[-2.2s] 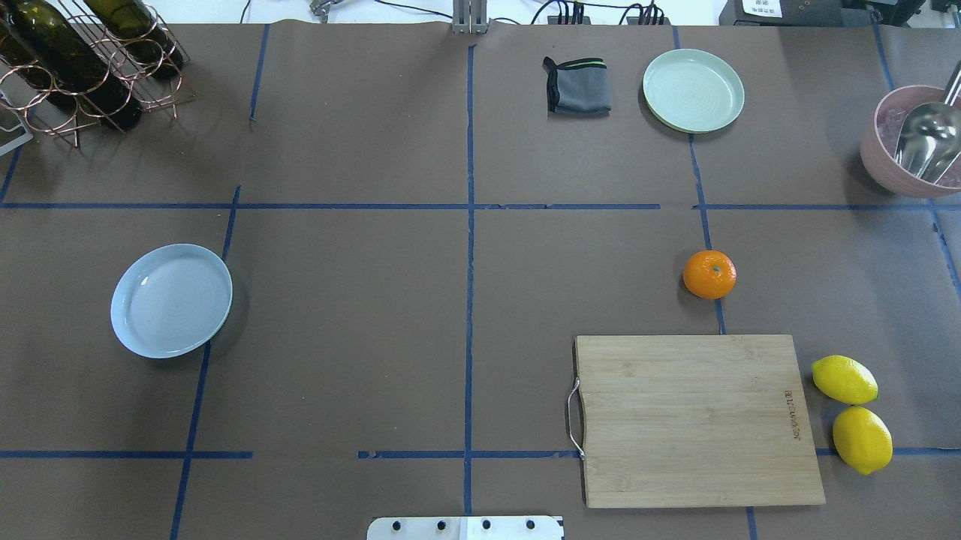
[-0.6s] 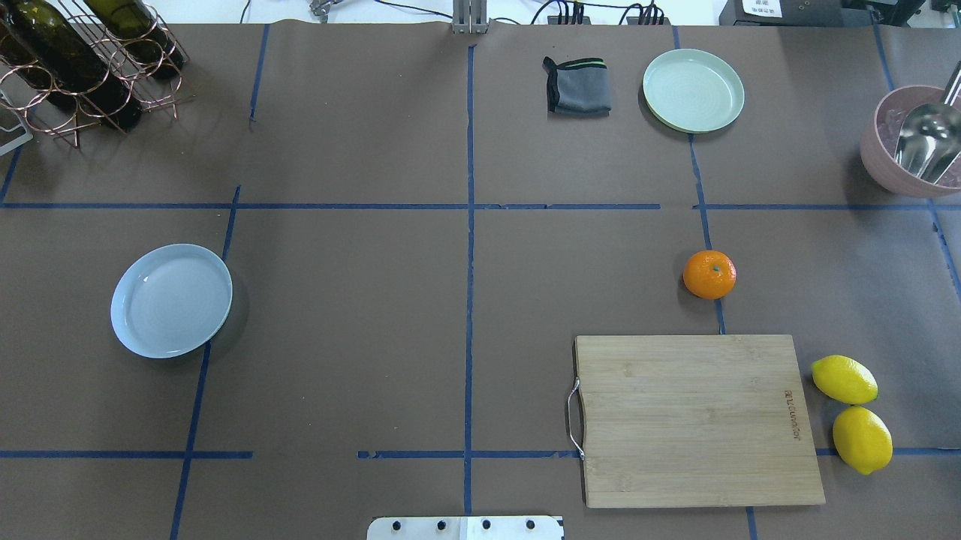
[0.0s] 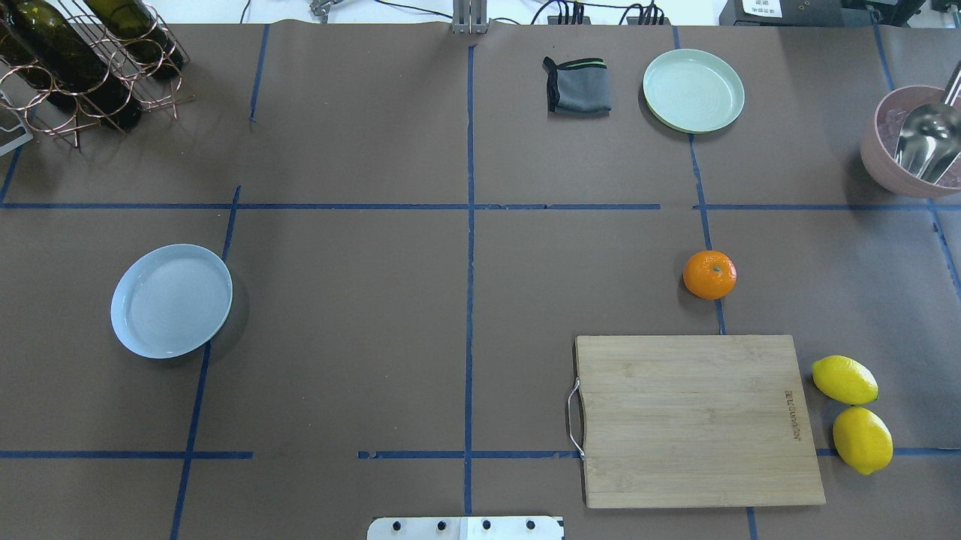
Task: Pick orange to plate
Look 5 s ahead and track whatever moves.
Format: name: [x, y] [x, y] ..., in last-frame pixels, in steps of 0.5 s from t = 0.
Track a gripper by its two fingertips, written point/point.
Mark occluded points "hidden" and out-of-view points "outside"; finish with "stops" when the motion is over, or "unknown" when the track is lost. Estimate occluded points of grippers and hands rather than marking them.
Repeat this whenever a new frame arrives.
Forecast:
light blue plate: [171, 300] [171, 300] [171, 300] [171, 300] [178, 290] [189, 281] [208, 274] [280, 254] [421, 230] [448, 256] [472, 282]
robot's left gripper: outside [62, 210]/[93, 210] [102, 258]/[130, 255] [118, 276]/[143, 274] [137, 285]/[151, 284] [142, 284]/[144, 284] [160, 274]/[161, 273] [241, 232]/[242, 232] [371, 236]/[372, 236] [422, 275]/[423, 275] [421, 286]/[422, 286]

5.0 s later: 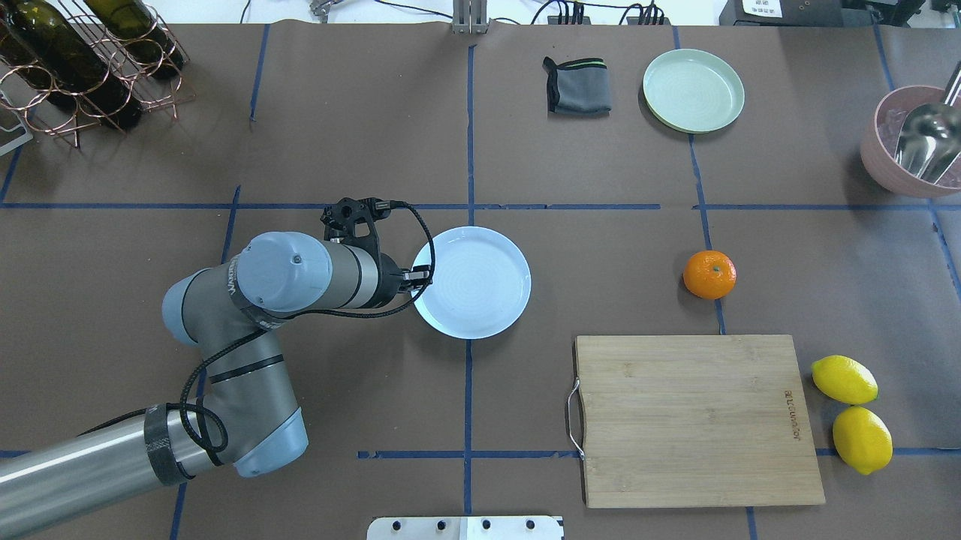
orange: [709, 274] [709, 274] [709, 274] [709, 274] [709, 274] [709, 274] [709, 274] [709, 274] [708, 274] [707, 273] [664, 256]
robot's left gripper: [421, 286]/[422, 285] [408, 289]/[436, 286] [330, 233]/[385, 240] [105, 107]/[162, 133] outside outside outside stops
robot's right gripper: outside outside outside [932, 195]/outside [789, 208]/[842, 199] [730, 255]/[784, 243] [700, 288]/[754, 277] [691, 289]/[743, 277] [684, 285]/[735, 274] [687, 280]/[736, 270] [661, 261]/[704, 253]

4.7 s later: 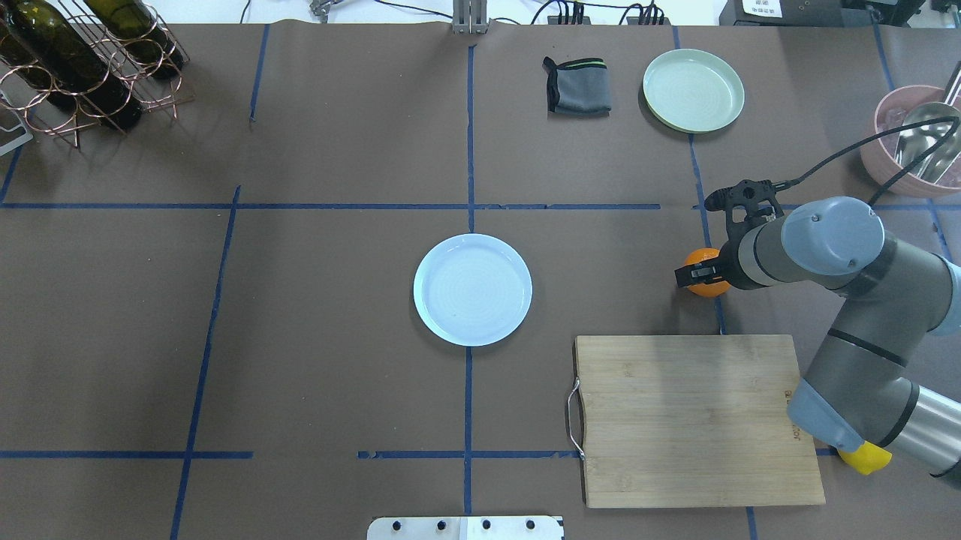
orange: [707, 273] [636, 245] [552, 246] [491, 272] [482, 285] stops
robot's right gripper: [684, 277]/[730, 267] [627, 245]/[672, 238] [523, 245]/[571, 245] [468, 271]/[514, 272] [463, 285]/[508, 287] [455, 283]/[501, 286] [448, 276]/[503, 280] [497, 209]/[556, 209] [672, 144]/[732, 130] [872, 154]/[933, 132] outside

